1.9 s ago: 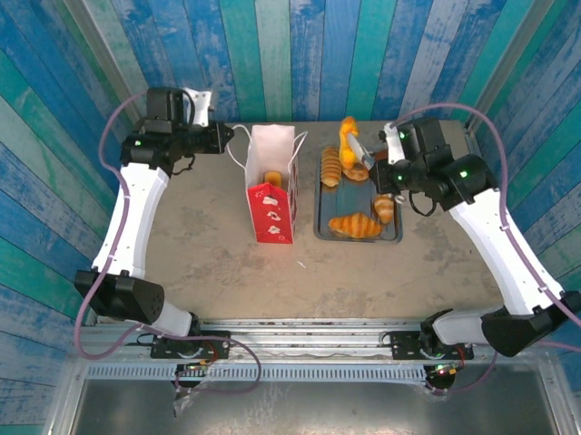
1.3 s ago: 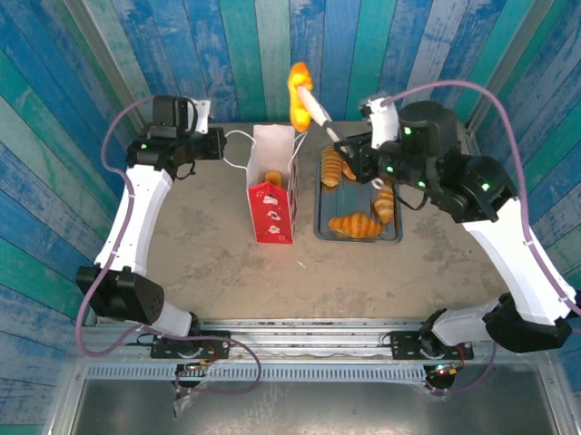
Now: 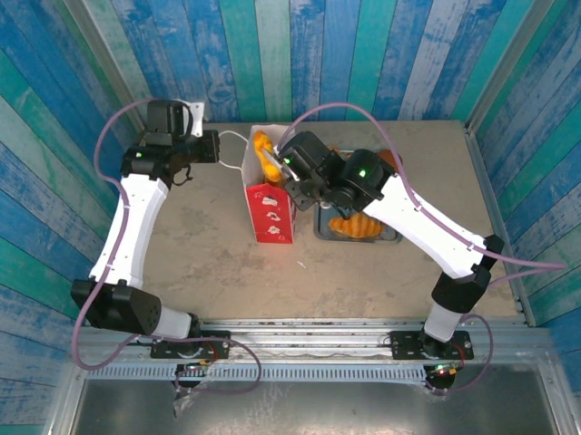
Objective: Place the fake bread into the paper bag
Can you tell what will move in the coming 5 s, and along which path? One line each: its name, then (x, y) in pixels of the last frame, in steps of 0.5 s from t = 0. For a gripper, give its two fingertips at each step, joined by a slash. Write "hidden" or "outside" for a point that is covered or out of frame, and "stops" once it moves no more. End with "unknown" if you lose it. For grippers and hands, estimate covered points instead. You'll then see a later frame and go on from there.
yellow twisted bread: (267, 157) (265, 163) (264, 169) hidden hidden hidden hidden hidden hidden hidden hidden
white-tipped metal tongs: (290, 177) (292, 184) (293, 190) (293, 190) (290, 172) (347, 139) (365, 166) (364, 189) (354, 192) (348, 191) (345, 187)
robot's left gripper: (218, 141)/(218, 141) (218, 141)/(218, 141) (218, 141)/(218, 141) (217, 141)/(218, 141) (220, 141)/(222, 141) (216, 139)/(226, 139) (205, 142)/(229, 142) (195, 158)/(223, 156) (193, 161)/(221, 158) stops
robot's right gripper: (294, 184)/(302, 178) (299, 193)/(306, 186) (295, 198)/(306, 187) (295, 198)/(309, 184) (293, 187)/(307, 174) (312, 153)/(329, 143) (373, 167)/(390, 164) (358, 195)/(373, 194) (348, 198)/(361, 198) (342, 198)/(357, 198) (338, 194)/(353, 194)

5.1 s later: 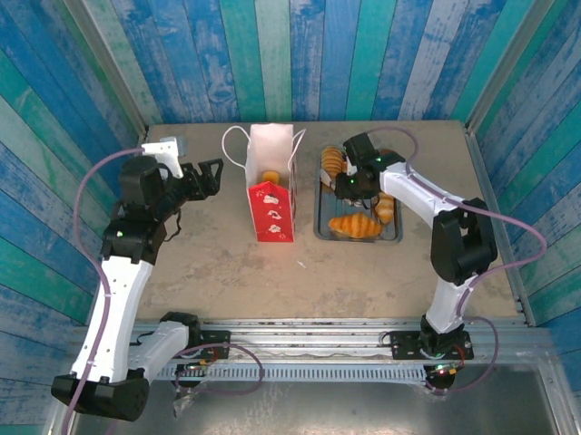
ridged spiral bread: (331, 166) (330, 164) (330, 166) (343, 154) (352, 115) (309, 80) (244, 103) (252, 118) (262, 136) (269, 150) (268, 156)
white-tipped metal tongs: (344, 186) (342, 184) (346, 186) (358, 183) (369, 162) (339, 148) (281, 163) (284, 173) (288, 184) (291, 193) (291, 192)
robot's left gripper: (193, 165)/(221, 162) (194, 167)/(222, 164) (196, 171)/(224, 167) (214, 178)/(235, 171) (235, 181)/(249, 173) (240, 179)/(252, 172) (235, 176)/(246, 170) (233, 174)/(243, 170) stops
robot's right gripper: (337, 192)/(352, 192) (335, 190)/(349, 190) (341, 192)/(350, 191) (355, 188)/(363, 188) (366, 167)/(375, 167) (334, 154)/(344, 151) (278, 171)/(288, 166) (285, 185)/(295, 181) (293, 197)/(303, 192) (292, 200)/(302, 194) (289, 200)/(306, 191)

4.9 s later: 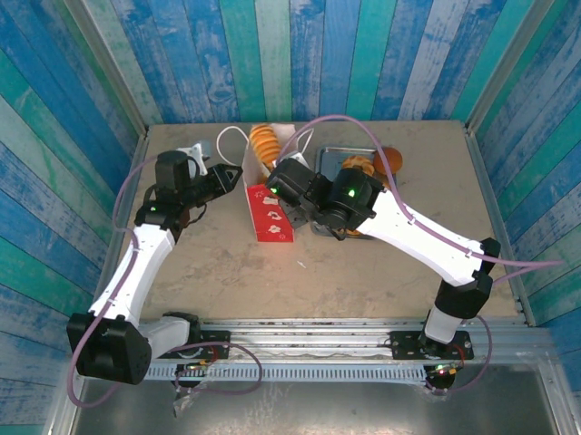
ridged spiral bread: (267, 151) (273, 185) stops
small striped loaf: hidden hidden hidden (381, 202) (381, 202) (381, 202) (381, 202) (381, 202) (381, 202) (374, 166) (367, 127)
white-tipped metal tongs: (291, 193) (290, 188) (285, 172) (362, 162) (395, 184) (395, 208) (387, 215) (385, 216) (385, 217) (384, 193) (384, 169)
robot's left gripper: (233, 174)/(241, 170) (232, 174)/(241, 170) (232, 174)/(242, 170) (220, 168)/(239, 162) (207, 177)/(233, 172) (212, 185)/(237, 181) (212, 185)/(237, 182) (213, 185)/(237, 182) (213, 186)/(238, 183) (219, 184)/(242, 178) (236, 182)/(254, 173)
robot's right gripper: (290, 201)/(305, 193) (289, 195)/(307, 185) (284, 182)/(302, 172) (341, 155)/(363, 148) (391, 185)/(410, 185) (390, 220)/(407, 219) (384, 220)/(401, 220) (382, 221)/(399, 220) (384, 223)/(396, 222) (389, 215)/(400, 214) (382, 178)/(393, 177)

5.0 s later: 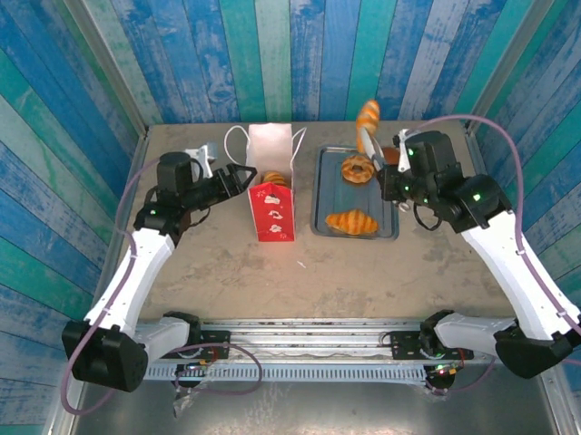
small striped loaf: (367, 127) (329, 131) (292, 135) (263, 139) (269, 145) (271, 150) (283, 182) stops
white-tipped metal tongs: (384, 169) (350, 171) (315, 174) (288, 177) (292, 182) (293, 185) (293, 185) (292, 168) (337, 139) (402, 196) (407, 189)
robot's left gripper: (237, 180)/(255, 171) (240, 173)/(254, 166) (240, 171)/(250, 167) (238, 173)/(247, 170) (236, 173)/(244, 170) (236, 173)/(244, 170) (236, 173)/(244, 170) (236, 173)/(245, 169) (218, 151)/(240, 146) (198, 168)/(227, 159) (199, 181)/(227, 172)
robot's right gripper: (379, 174)/(390, 174) (337, 163)/(348, 159) (290, 175)/(299, 170) (289, 186)/(298, 181) (295, 190)/(306, 184) (293, 192)/(308, 185) (293, 192)/(309, 184) (287, 173)/(304, 164) (338, 146)/(357, 140) (393, 199)/(410, 200) (399, 195)/(413, 197)

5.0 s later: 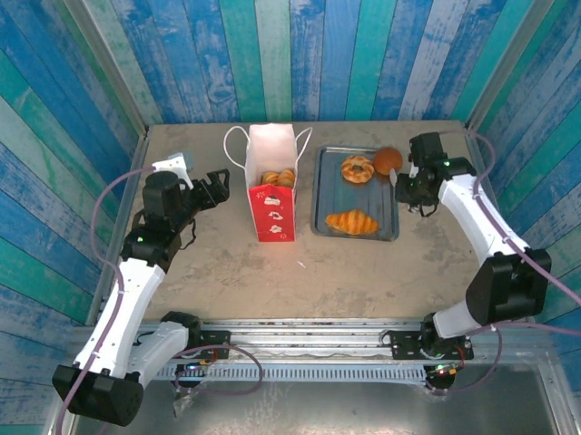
round brown bun: (388, 160) (387, 160) (387, 160) (386, 160) (386, 159) (396, 142) (367, 118) (334, 128) (296, 141) (266, 150) hidden
white-tipped metal tongs: (407, 189) (409, 174) (402, 170) (400, 171) (400, 171) (414, 163) (396, 156) (365, 163) (330, 171) (302, 178) (302, 179)
robot's left gripper: (199, 181)/(227, 172) (197, 182)/(226, 174) (195, 183)/(224, 174) (195, 184)/(224, 175) (194, 182)/(223, 173) (195, 168)/(224, 159) (204, 139)/(234, 132) (224, 138)/(227, 138) (218, 142)/(218, 142) (206, 142)/(206, 142) (206, 143)/(206, 143)
robot's right gripper: (399, 195)/(413, 196) (401, 177)/(415, 180) (397, 174)/(412, 176) (393, 177)/(408, 179) (396, 177)/(406, 178) (410, 168)/(418, 170) (392, 161)/(401, 161) (358, 160)/(366, 158) (299, 173)/(307, 170) (303, 184)/(311, 180) (301, 186)/(315, 180)

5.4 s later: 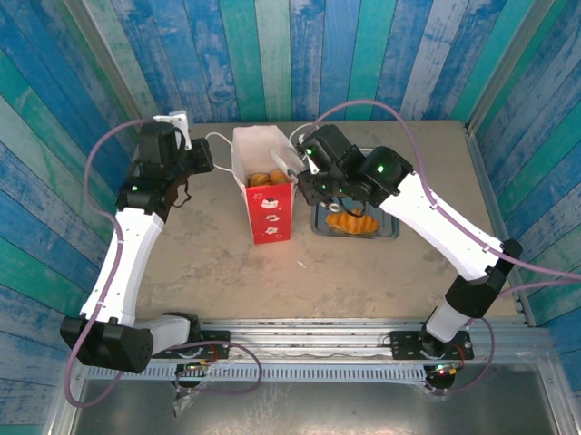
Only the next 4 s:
white-tipped metal tongs: (302, 179) (294, 170) (331, 142) (385, 152) (397, 178) (391, 178) (380, 170) (373, 173) (374, 174)
robot's left gripper: (206, 144)/(207, 144) (208, 145)/(215, 144) (194, 144)/(219, 140) (173, 155)/(210, 150) (173, 164)/(210, 159) (195, 182)/(225, 177) stops
robot's right gripper: (300, 186)/(315, 180) (290, 179)/(305, 173) (325, 147)/(341, 142) (385, 156)/(402, 155) (393, 189)/(407, 190) (383, 180)/(396, 181) (375, 174)/(387, 174) (370, 178)/(383, 176) (375, 180)/(382, 178)

